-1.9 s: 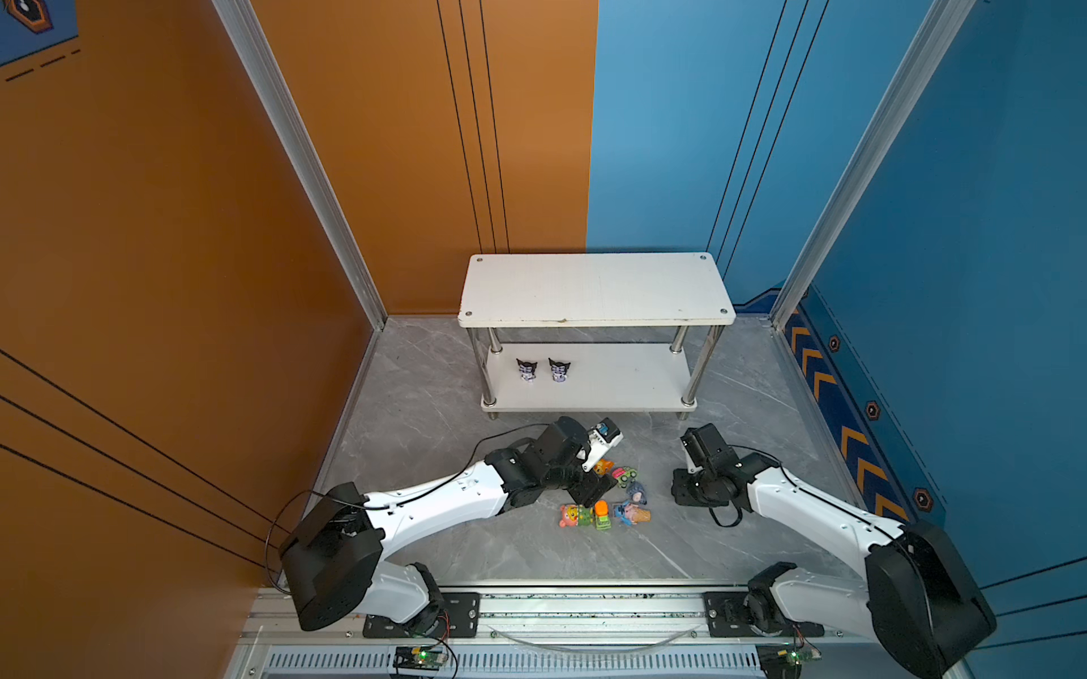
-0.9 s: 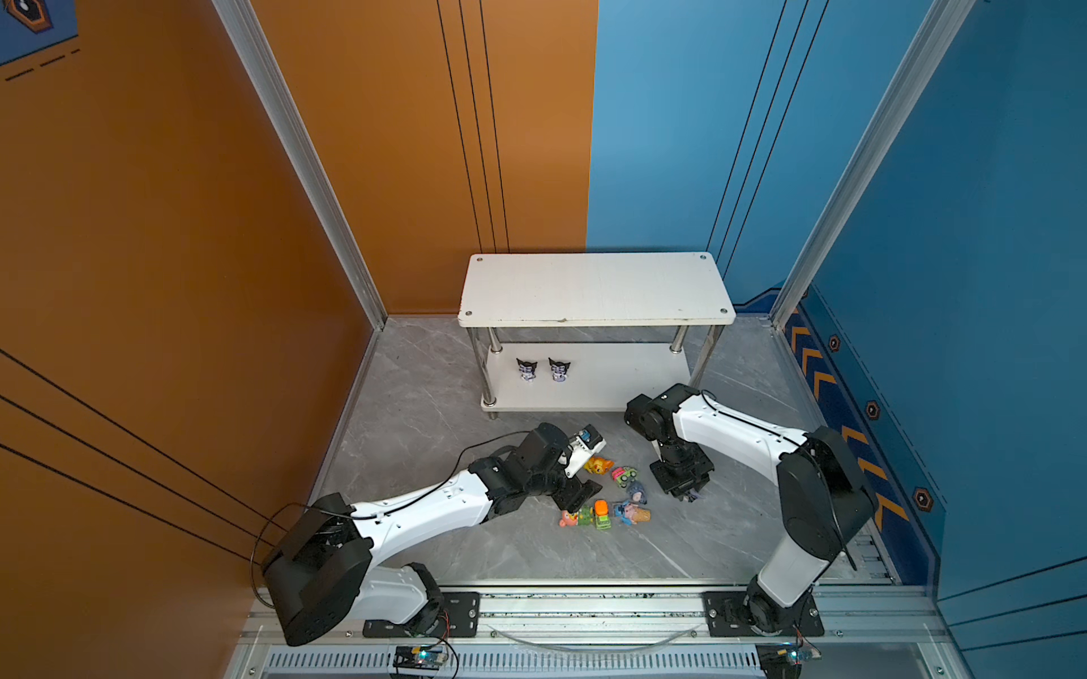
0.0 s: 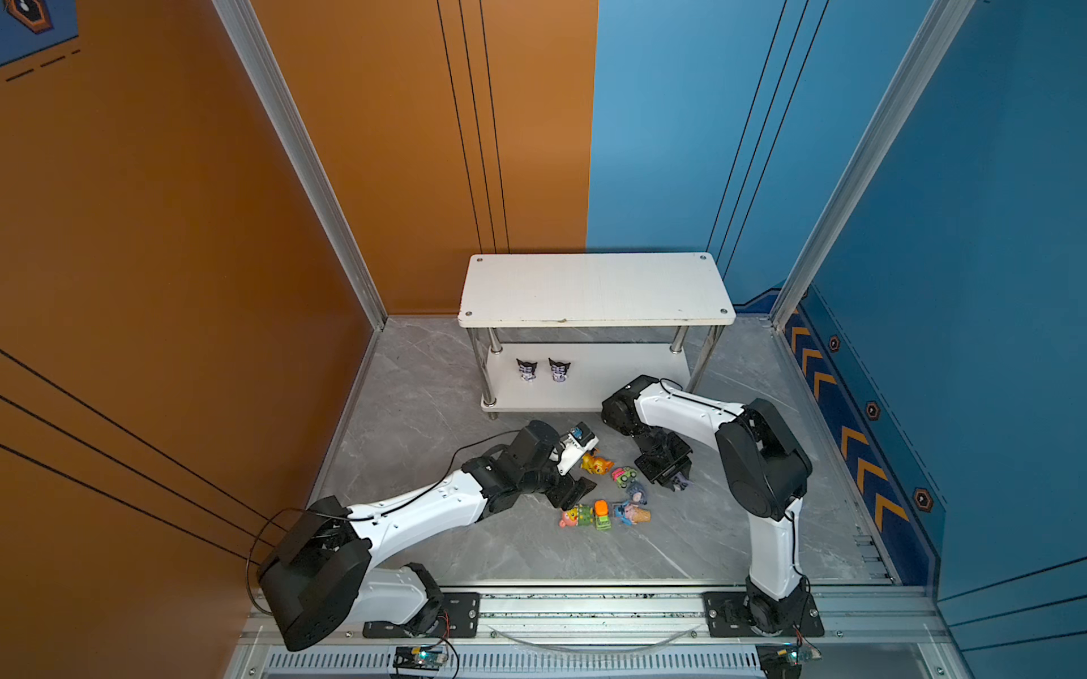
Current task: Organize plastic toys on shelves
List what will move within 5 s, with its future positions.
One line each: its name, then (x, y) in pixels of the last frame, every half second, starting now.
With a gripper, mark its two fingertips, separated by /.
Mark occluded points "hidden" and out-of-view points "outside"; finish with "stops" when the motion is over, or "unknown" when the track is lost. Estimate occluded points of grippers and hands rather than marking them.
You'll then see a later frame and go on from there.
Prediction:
robot's right gripper: (675, 488)/(686, 479) (672, 482)/(679, 470) (678, 489)/(684, 476) (668, 502)/(677, 485) (656, 502)/(674, 478) (654, 497)/(688, 486) (651, 494)/(684, 499) (655, 489)/(684, 496) (658, 492)/(681, 497) (662, 490)/(679, 492) (657, 479)/(674, 480)

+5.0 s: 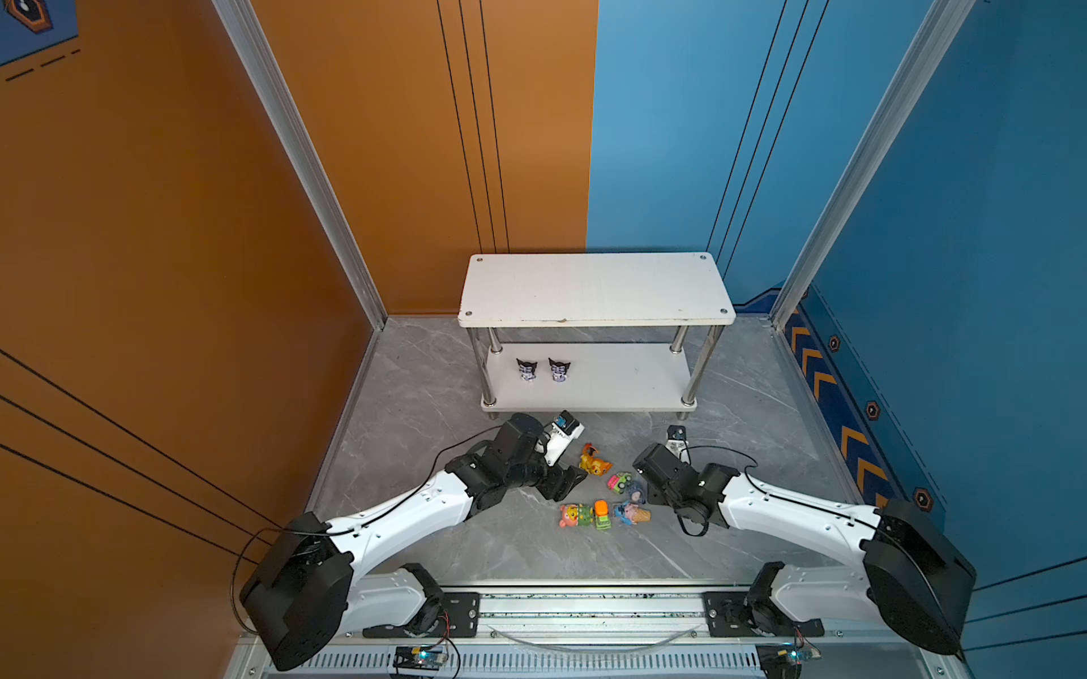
robot's left gripper: (564, 452)/(585, 475) (548, 437)/(581, 465) (507, 436)/(546, 456) (504, 437)/(543, 455) (504, 437)/(543, 454) (504, 438)/(543, 454) (505, 434)/(544, 450) (506, 435)/(545, 451) (507, 435)/(545, 451) (521, 442)/(557, 460) (530, 447)/(566, 466)
robot's right gripper: (657, 479)/(674, 481) (631, 440)/(648, 438) (618, 423)/(633, 419) (613, 407)/(628, 404) (605, 399)/(619, 396) (593, 386)/(607, 383) (589, 383)/(608, 380) (587, 387)/(613, 382) (597, 409)/(625, 403) (625, 453)/(654, 445) (635, 494)/(660, 485)

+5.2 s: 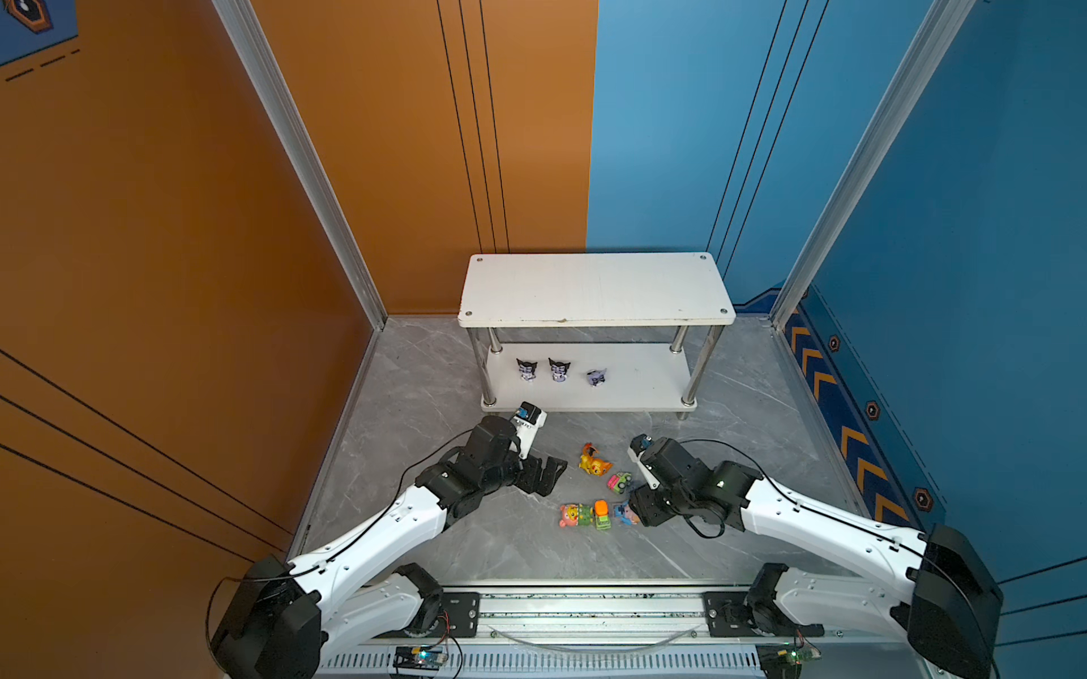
orange and green toy truck: (601, 514) (601, 514) (601, 514) (601, 514) (601, 514) (601, 514) (601, 514) (603, 516) (608, 537) stops
pink and green toy truck: (620, 482) (620, 482) hidden hidden hidden hidden (618, 455) (601, 496) stops
robot's left gripper: (530, 447)/(566, 466) (520, 444)/(557, 460) (514, 441)/(553, 455) (513, 441)/(551, 454) (510, 440)/(548, 452) (511, 439)/(549, 451) (540, 448)/(571, 460) (569, 450)/(592, 450) (569, 464)/(591, 466) (546, 466)/(572, 470) (519, 450)/(556, 453)
robot's right gripper: (630, 506)/(653, 494) (622, 524)/(640, 506) (626, 524)/(643, 507) (616, 485)/(640, 468) (612, 497)/(635, 478) (614, 485)/(630, 473) (613, 465)/(628, 452) (600, 484)/(614, 463) (616, 470)/(633, 453) (617, 497)/(634, 488) (608, 541)/(627, 535)

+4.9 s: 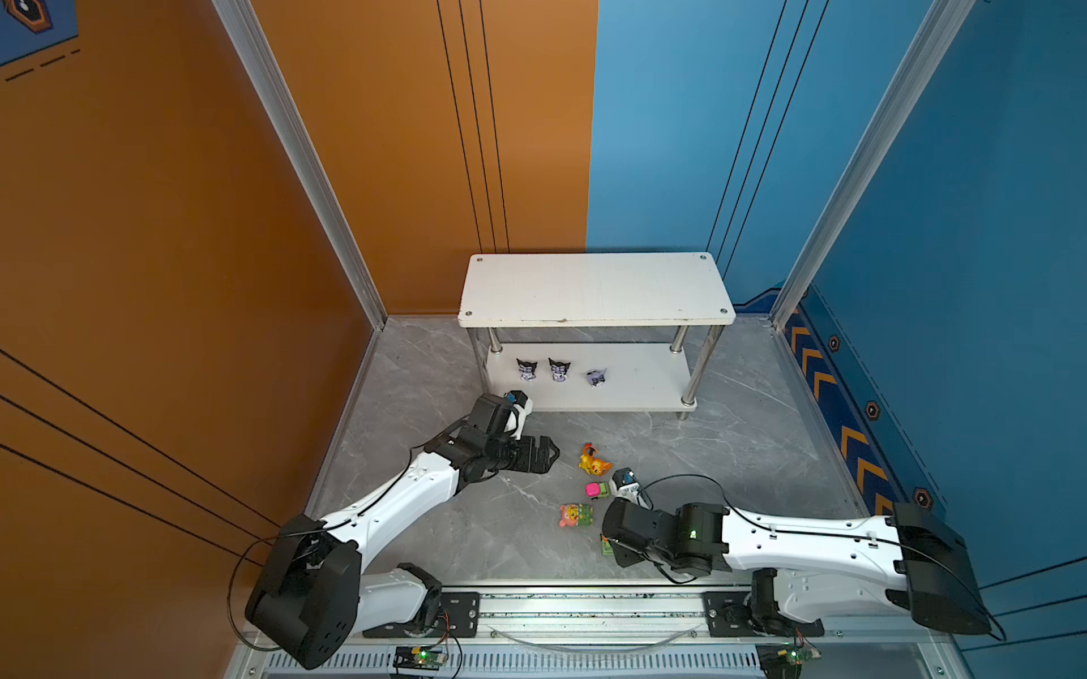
orange and green toy truck: (608, 540) hidden hidden hidden hidden hidden hidden hidden hidden (632, 375) (632, 375)
robot's right gripper: (609, 537)/(628, 530) (602, 546)/(625, 540) (603, 545)/(620, 541) (605, 539)/(617, 536) (631, 477)/(643, 476) (646, 419)/(657, 418) (632, 399)/(643, 399) (631, 386)/(641, 386) (628, 382)/(639, 383) (623, 384)/(642, 384) (624, 397)/(648, 396)

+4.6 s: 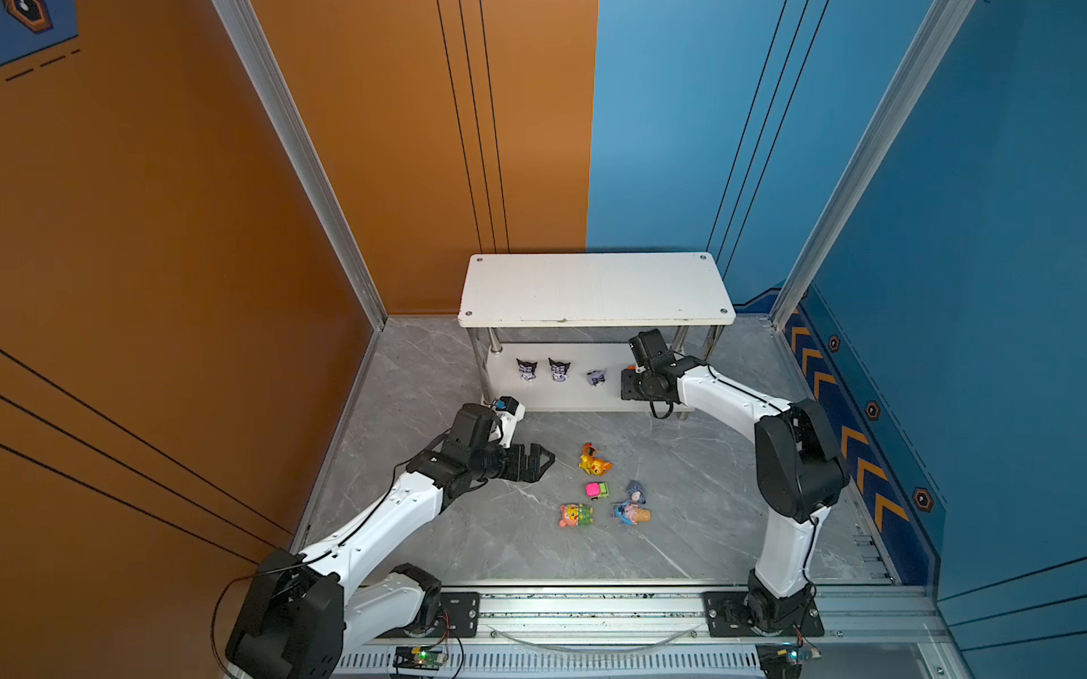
pink and green toy truck: (596, 491) (596, 491) (596, 491) (596, 491) (596, 491) (596, 491) (596, 491) hidden hidden (600, 485) (612, 453)
robot's right gripper: (623, 387)/(644, 387) (622, 406)/(646, 404) (590, 475)/(607, 460) (603, 501)/(613, 477) (599, 496)/(605, 476) (599, 502)/(604, 482) (597, 502)/(603, 479) (594, 497)/(599, 479) (595, 498)/(600, 480) (598, 495)/(602, 484) (605, 468)/(611, 459)

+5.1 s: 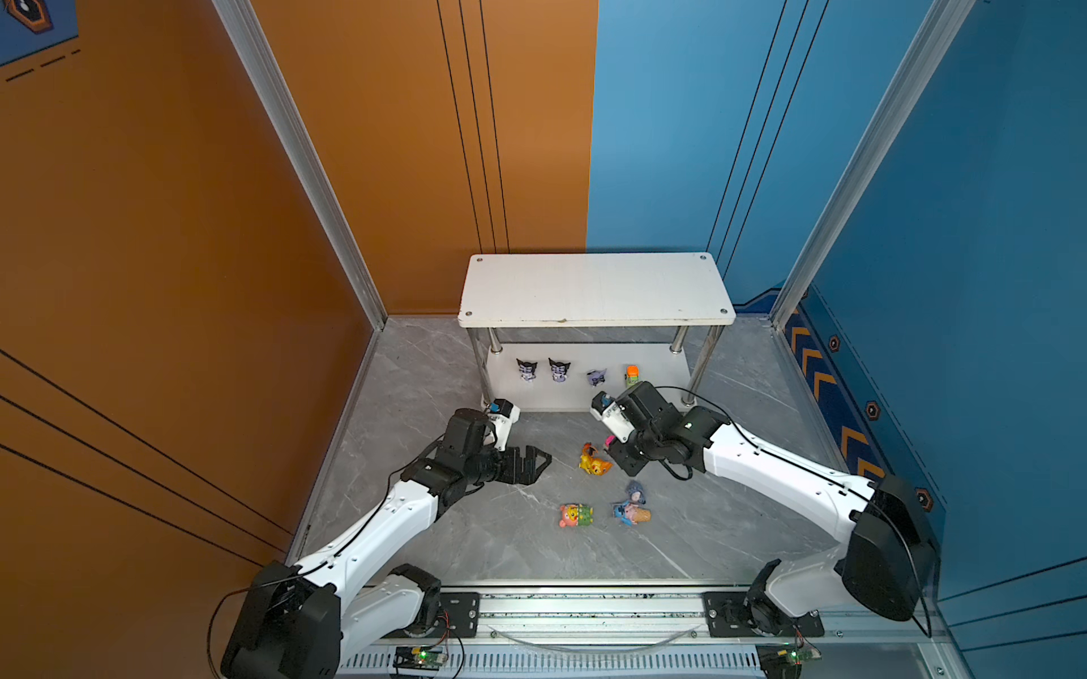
pink and green toy truck: (615, 445) hidden hidden hidden hidden hidden hidden hidden hidden hidden (661, 382)
robot's left gripper: (517, 453)/(550, 459) (517, 452)/(550, 457) (517, 451)/(550, 456) (517, 451)/(550, 456) (517, 451)/(550, 456) (517, 450)/(550, 454) (518, 450)/(550, 454) (517, 450)/(549, 454) (517, 450)/(549, 454) (517, 450)/(549, 454) (563, 449)/(595, 485)
robot's right gripper: (611, 453)/(619, 445) (649, 408)/(660, 406) (656, 399)/(667, 398) (658, 394)/(668, 394) (655, 393)/(667, 393) (655, 385)/(666, 386) (655, 379)/(668, 380) (651, 378)/(672, 380) (645, 380)/(669, 382) (621, 434)/(645, 426) (642, 448)/(666, 444)

